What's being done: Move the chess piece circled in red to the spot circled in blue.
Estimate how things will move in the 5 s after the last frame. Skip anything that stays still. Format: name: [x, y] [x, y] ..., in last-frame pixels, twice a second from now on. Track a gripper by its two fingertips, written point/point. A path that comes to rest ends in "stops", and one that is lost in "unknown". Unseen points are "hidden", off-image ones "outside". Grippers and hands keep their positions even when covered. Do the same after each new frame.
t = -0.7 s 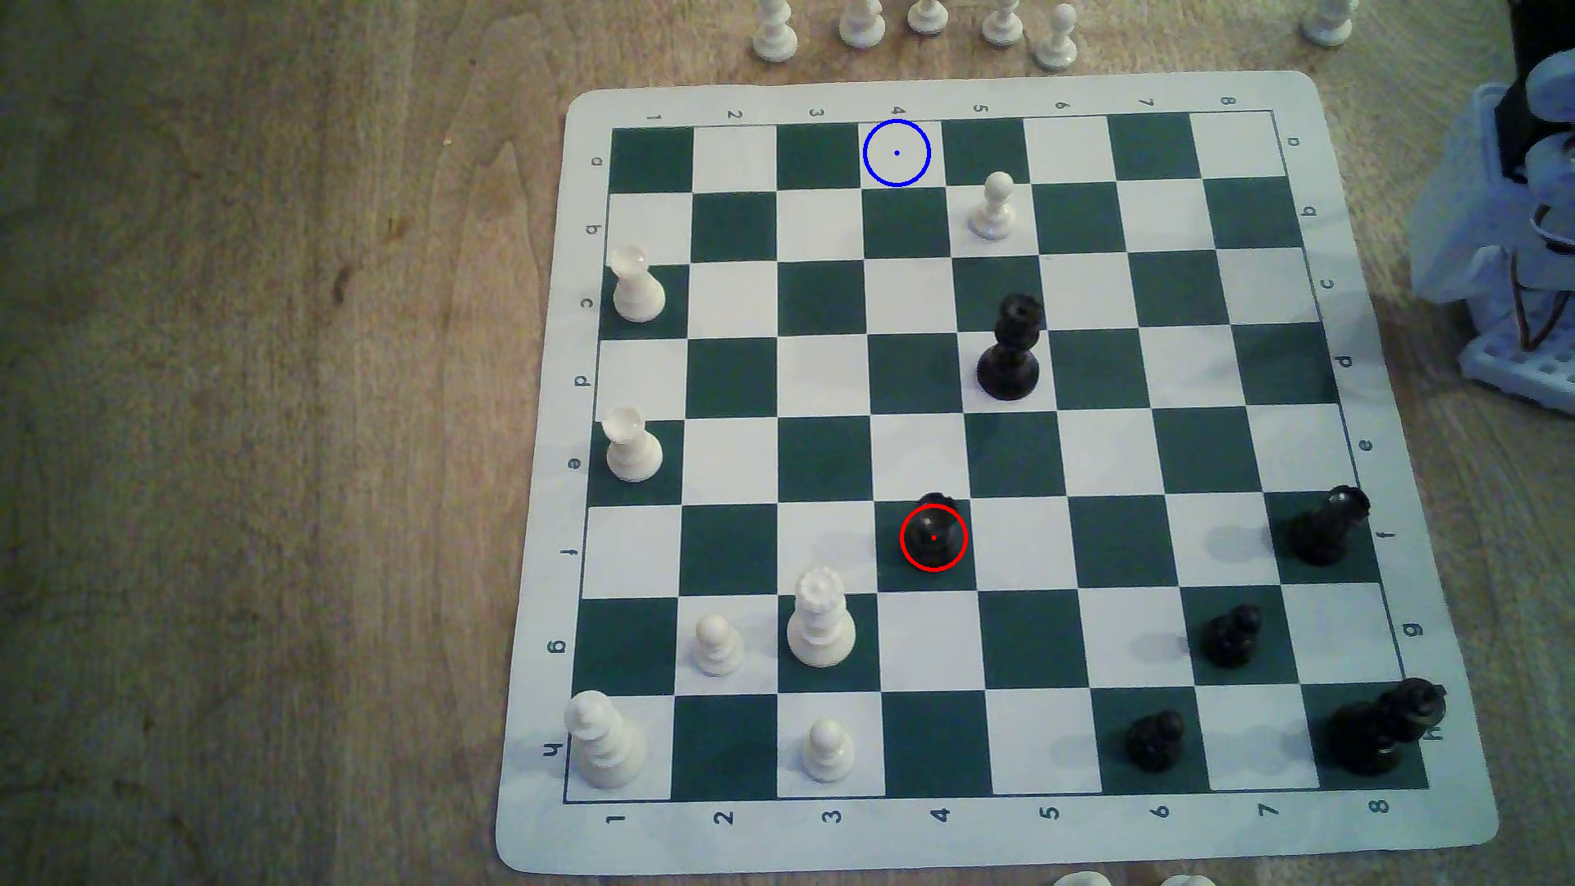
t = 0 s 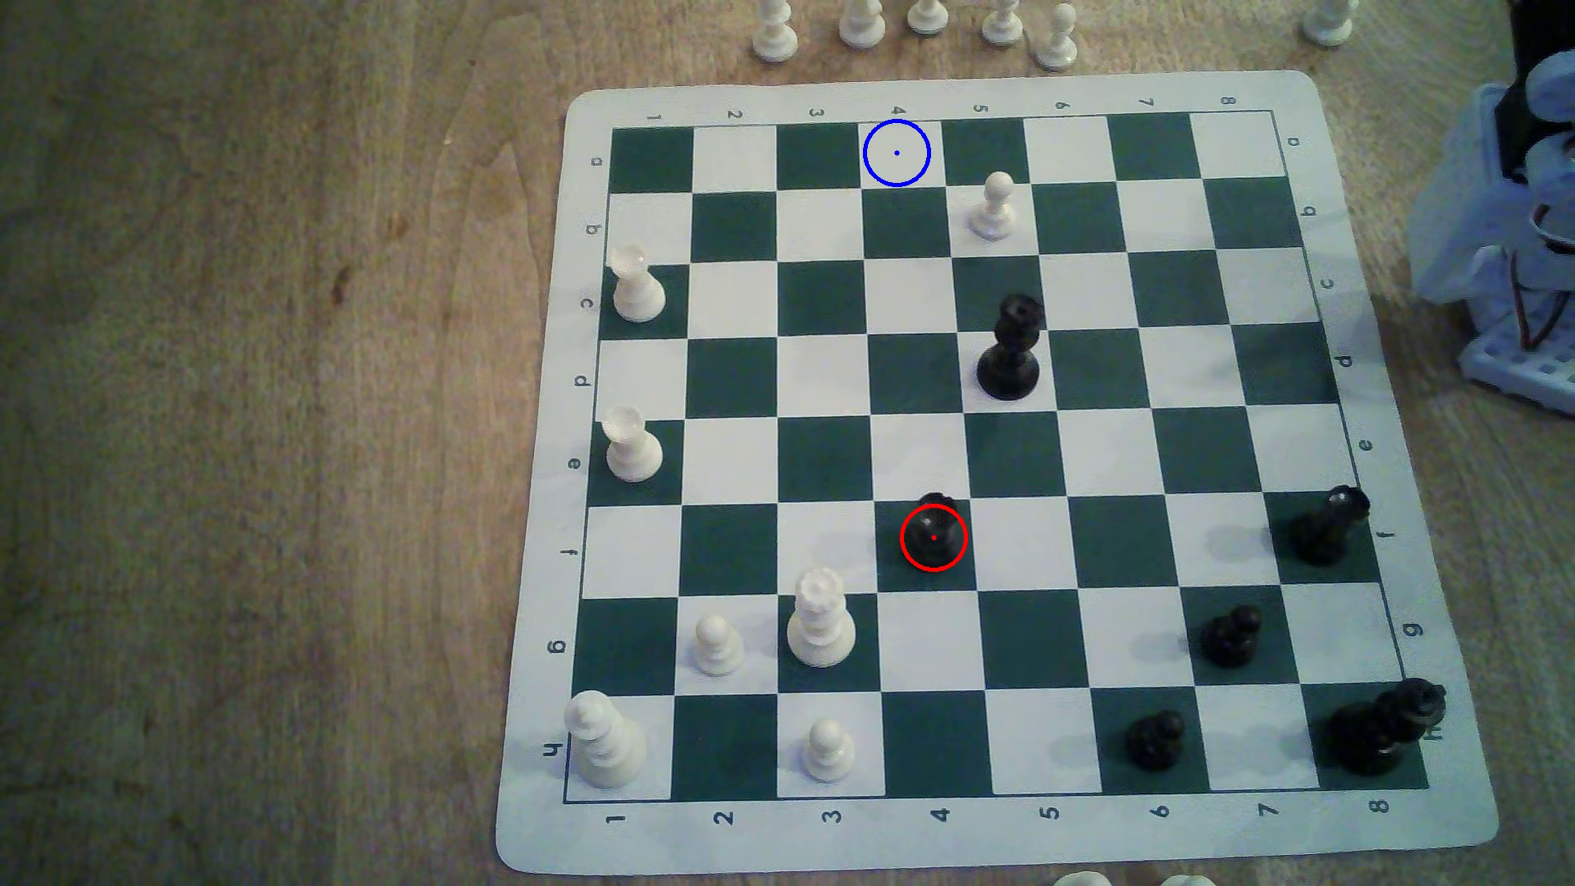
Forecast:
gripper: outside outside outside outside [922, 40]/[943, 142] [972, 294]/[1032, 421] [966, 435]/[1023, 530] [923, 457]/[965, 539] [930, 494]/[969, 567] [925, 507]/[952, 558] [934, 503]/[946, 524]

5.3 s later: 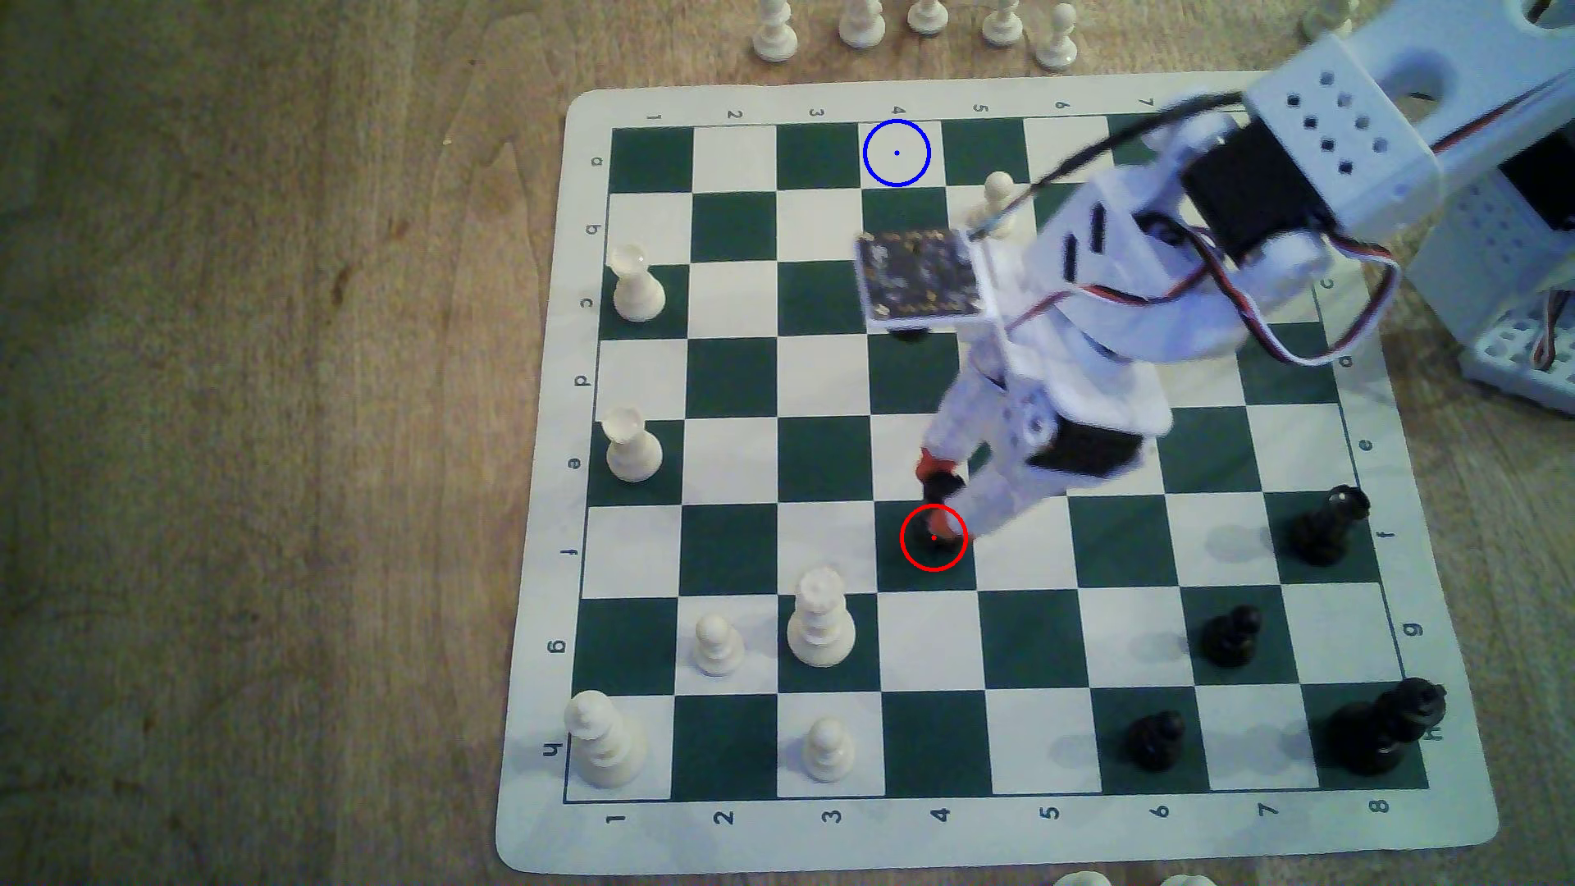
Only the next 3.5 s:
black chess rook: [940, 512] [944, 342] [948, 171] [919, 92] [910, 114] [908, 131] stops
gripper: [937, 493]/[949, 514] [880, 273]/[889, 296] [956, 87]/[958, 108] [935, 66]/[933, 85] [931, 101]/[928, 119] [927, 122]/[925, 140] [922, 126]/[915, 186] [959, 121]/[951, 193]

